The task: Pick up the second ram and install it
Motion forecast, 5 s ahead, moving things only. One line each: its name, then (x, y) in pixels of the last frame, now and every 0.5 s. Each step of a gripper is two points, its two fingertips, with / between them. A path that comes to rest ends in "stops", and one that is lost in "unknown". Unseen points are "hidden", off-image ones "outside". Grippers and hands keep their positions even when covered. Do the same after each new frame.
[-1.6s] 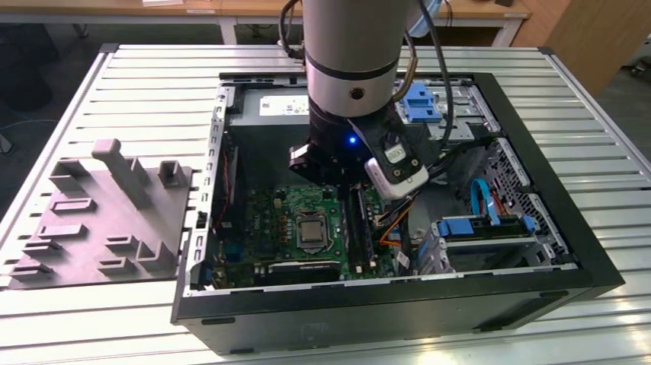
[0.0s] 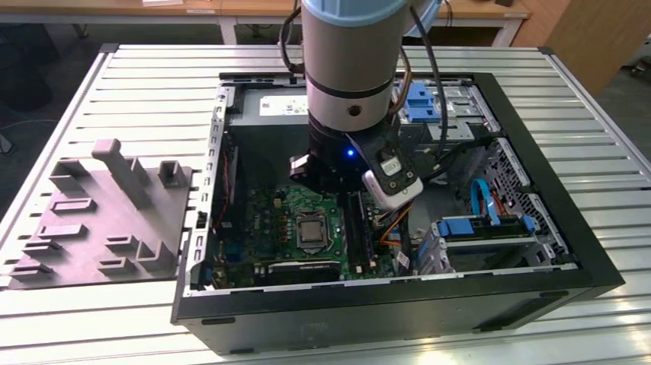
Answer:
RAM stick: (344, 212) (346, 213) (349, 214) (349, 214) (350, 215) (351, 216) (351, 218) stops
gripper: (345, 207)/(343, 207) (346, 208)/(345, 208) (350, 209)/(348, 209) (350, 209)/(348, 209) (350, 209)/(349, 209) (351, 210)/(350, 211) (352, 213)/(351, 213) stops

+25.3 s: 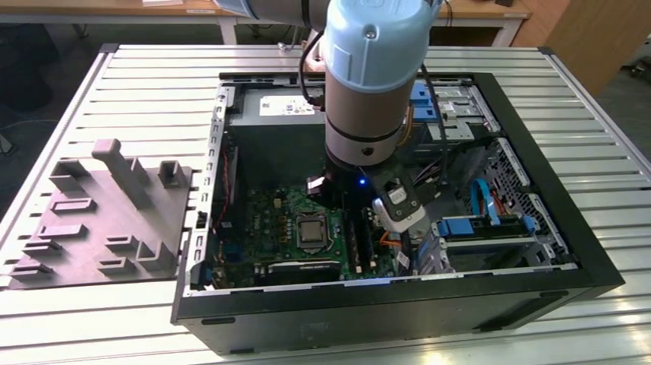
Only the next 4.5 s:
gripper: (354, 219)/(353, 219) (354, 219)/(353, 219) (354, 219)/(353, 219) (353, 219)/(352, 219) (353, 219)/(352, 219) (354, 219)/(352, 219) (356, 218)/(350, 218) (357, 213)/(351, 213) (358, 208)/(352, 208) (359, 204)/(352, 205)

